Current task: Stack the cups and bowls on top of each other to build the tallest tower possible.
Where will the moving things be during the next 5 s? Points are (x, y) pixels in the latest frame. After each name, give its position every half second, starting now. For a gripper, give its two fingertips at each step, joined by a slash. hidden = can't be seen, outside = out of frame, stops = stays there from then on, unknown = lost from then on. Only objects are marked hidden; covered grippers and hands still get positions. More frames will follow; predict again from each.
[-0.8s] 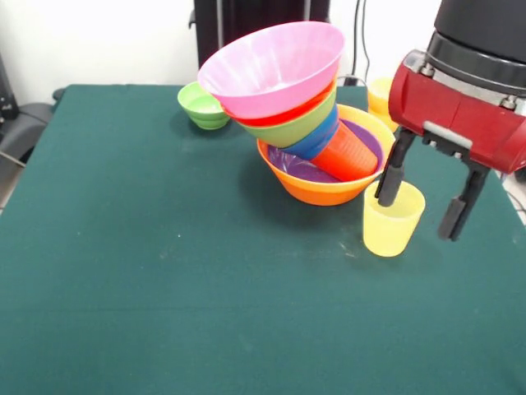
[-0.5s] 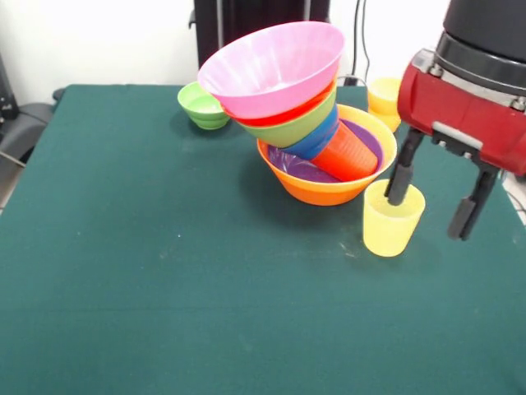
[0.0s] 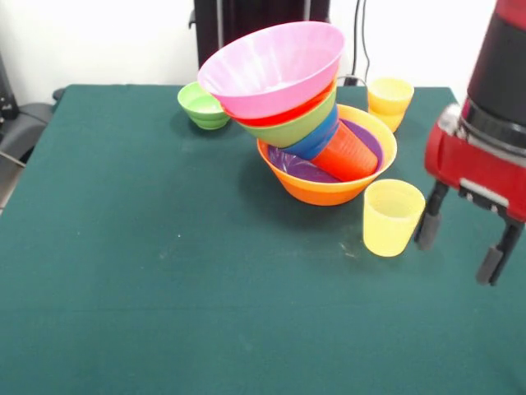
gripper: (481, 282)/(434, 256) (499, 305)/(457, 281) (513, 298)/(472, 275) outside/(485, 254) (522, 249)/(481, 227) (508, 242)/(470, 220) (498, 239)/(462, 217) (478, 223)/(445, 202) (457, 220)/(426, 199) (449, 228)/(419, 208) (433, 225)/(405, 206)

